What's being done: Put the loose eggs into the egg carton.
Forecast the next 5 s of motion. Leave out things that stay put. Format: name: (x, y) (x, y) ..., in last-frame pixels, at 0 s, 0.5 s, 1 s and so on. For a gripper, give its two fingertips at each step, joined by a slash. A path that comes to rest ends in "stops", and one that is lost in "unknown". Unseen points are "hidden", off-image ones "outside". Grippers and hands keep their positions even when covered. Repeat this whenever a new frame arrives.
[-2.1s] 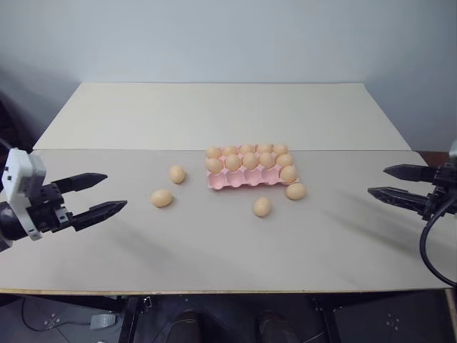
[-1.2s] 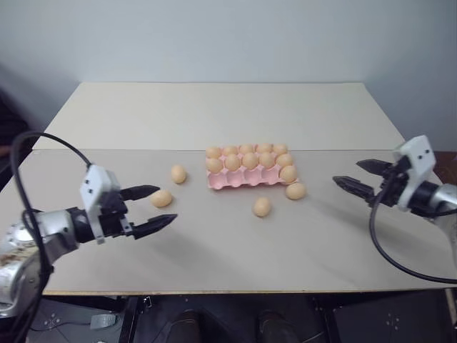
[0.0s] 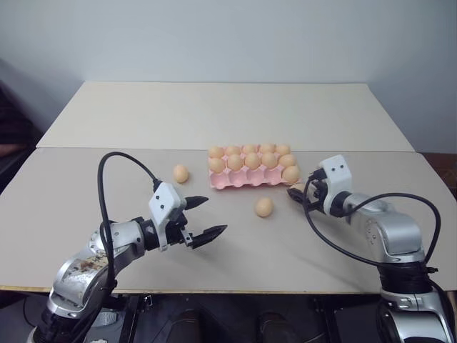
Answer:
brown egg: (298, 191) (298, 191) (290, 184) (280, 175) (274, 171) (271, 174) stops
left gripper: (209, 199)/(228, 226) (208, 199)/(227, 226) (206, 199)/(225, 225) (204, 199)/(223, 225) (202, 199)/(222, 225) (201, 198)/(222, 224) (176, 193)/(194, 219) (142, 186)/(159, 213) (146, 187)/(163, 213) (157, 194)/(175, 219) (168, 200)/(185, 225)
right gripper: (309, 179)/(287, 190) (306, 183)/(284, 194) (297, 177)/(276, 188) (287, 169)/(267, 180) (281, 162)/(261, 174) (281, 155)/(259, 167) (330, 158)/(310, 175) (397, 167)/(382, 189) (392, 167)/(376, 190) (309, 177)/(292, 200) (276, 175)/(252, 190)

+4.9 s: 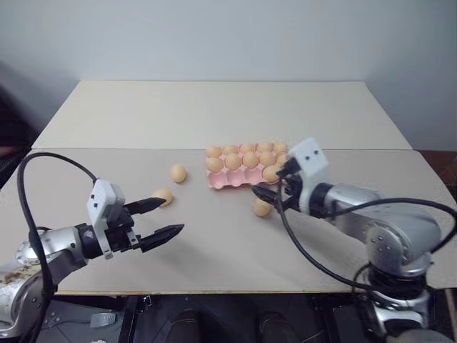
brown egg: (262, 207) (260, 206) (259, 206) (260, 205) (261, 206) (263, 207) (266, 206) (253, 161) (252, 161) (249, 169) (253, 174)
left gripper: (166, 200)/(184, 225) (172, 201)/(189, 224) (169, 202)/(188, 226) (169, 201)/(188, 225) (169, 201)/(188, 224) (168, 200)/(188, 223) (168, 199)/(188, 222) (171, 197)/(191, 219) (173, 197)/(194, 220) (173, 197)/(195, 220) (157, 186)/(179, 208)
right gripper: (276, 173)/(251, 188) (277, 183)/(252, 195) (270, 188)/(247, 201) (271, 194)/(249, 208) (269, 191)/(247, 204) (271, 193)/(253, 202) (273, 194)/(258, 202) (261, 155)/(244, 164) (261, 156)/(244, 163) (258, 159)/(239, 166) (271, 141)/(245, 155)

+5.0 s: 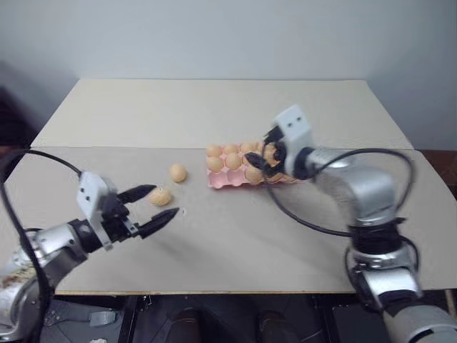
brown egg: (161, 197) (160, 198) (161, 197) (165, 196) (165, 197) (167, 192) (223, 165) (241, 161) (241, 174) stops
left gripper: (157, 186)/(179, 208) (89, 181)/(112, 204) (129, 182)/(149, 205) (149, 177)/(164, 196) (161, 187)/(172, 207) (166, 186)/(175, 199) (220, 162)/(231, 172) (238, 157)/(250, 168) (237, 164)/(254, 179) (199, 135)/(220, 154) (114, 153)/(135, 174)
right gripper: (271, 141)/(245, 155) (339, 156)/(326, 181) (352, 155)/(338, 182) (352, 162)/(338, 189) (360, 164)/(344, 191) (358, 163)/(342, 191) (354, 166)/(337, 194) (355, 171)/(337, 199) (356, 169)/(338, 197) (356, 170)/(338, 199) (353, 165)/(335, 192)

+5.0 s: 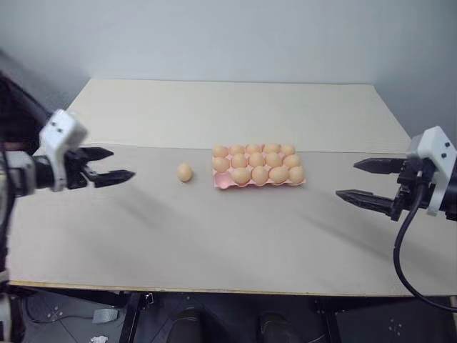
brown egg: (184, 172) (185, 172) (186, 171) hidden hidden hidden (187, 171) (206, 166) (219, 175) (222, 177) (223, 179)
left gripper: (114, 153)/(135, 174) (111, 162)/(131, 182) (162, 156)/(187, 166) (173, 159)/(206, 163) (174, 165)/(206, 167) (176, 172)/(205, 174) (179, 170)/(196, 171) (201, 161)/(216, 169) (213, 169)/(227, 178) (215, 169)/(230, 179) (208, 162)/(228, 176)
right gripper: (353, 165)/(335, 192) (350, 162)/(333, 190) (349, 165)/(332, 194) (350, 168)/(333, 196) (351, 168)/(333, 197) (349, 170)/(332, 198) (351, 170)/(333, 199) (351, 169)/(332, 197) (357, 177)/(337, 205) stops

